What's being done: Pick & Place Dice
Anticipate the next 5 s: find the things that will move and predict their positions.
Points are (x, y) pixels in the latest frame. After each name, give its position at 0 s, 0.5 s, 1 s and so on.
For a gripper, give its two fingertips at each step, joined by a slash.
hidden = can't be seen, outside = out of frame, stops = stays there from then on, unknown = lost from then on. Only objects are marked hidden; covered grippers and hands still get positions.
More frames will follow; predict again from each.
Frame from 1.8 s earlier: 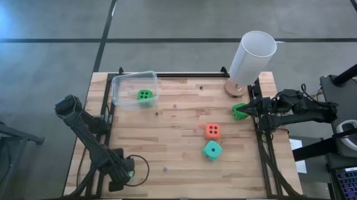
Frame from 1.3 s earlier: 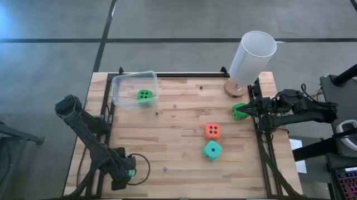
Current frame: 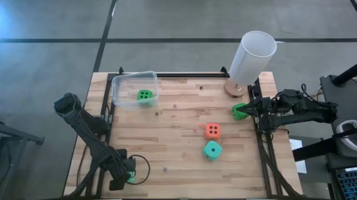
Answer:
teal foam die: (127, 175) (127, 175) (127, 175) (127, 175) (127, 175) (127, 168) (128, 159) (129, 151) (130, 154) stops
robot's left gripper: (124, 166)/(122, 183) (124, 165)/(123, 181) (124, 165)/(123, 181) (124, 165)/(123, 181) (124, 165)/(124, 181) (124, 165)/(125, 180) (123, 158)/(125, 173) (123, 146)/(132, 157) (122, 149)/(135, 153) (123, 151)/(137, 153) (122, 152)/(137, 154)

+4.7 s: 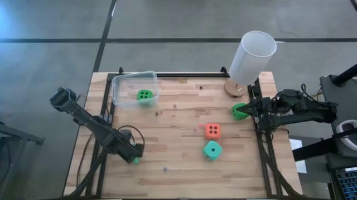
teal foam die: (131, 156) (131, 156) (131, 156) (131, 156) (131, 156) (131, 156) (131, 156) (131, 156) (132, 155) (138, 146) (145, 135)
robot's left gripper: (123, 152)/(137, 153) (123, 152)/(137, 154) (123, 152)/(137, 154) (122, 152)/(137, 154) (123, 152)/(138, 155) (124, 152)/(138, 155) (124, 152)/(138, 155) (125, 153)/(138, 155) (126, 152)/(139, 154) (129, 147)/(142, 147) (137, 135)/(149, 133)

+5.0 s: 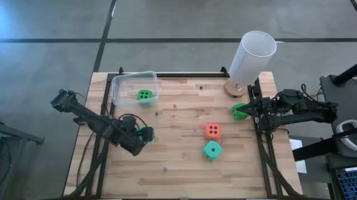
teal foam die: (145, 135) (138, 114) (130, 92) (128, 84) (131, 88) (132, 92) stops
robot's left gripper: (137, 135)/(149, 133) (136, 113)/(148, 111) (120, 87)/(133, 86) (118, 83)/(131, 84) (120, 88)/(133, 89) (122, 92)/(135, 93) stops
robot's right gripper: (236, 109)/(236, 109) (236, 109)/(236, 109) (236, 110)/(236, 109) (236, 109)/(236, 109) (236, 109)/(236, 109) (236, 107)/(236, 107) (237, 95)/(237, 95) stops

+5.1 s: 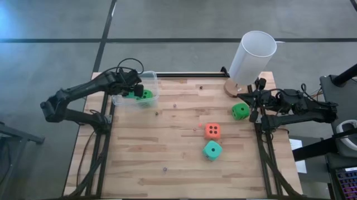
teal foam die: (131, 92) (128, 91) (129, 92) (129, 92) (129, 92) (129, 92) (129, 93) (129, 94) (129, 95) (128, 96) (128, 98)

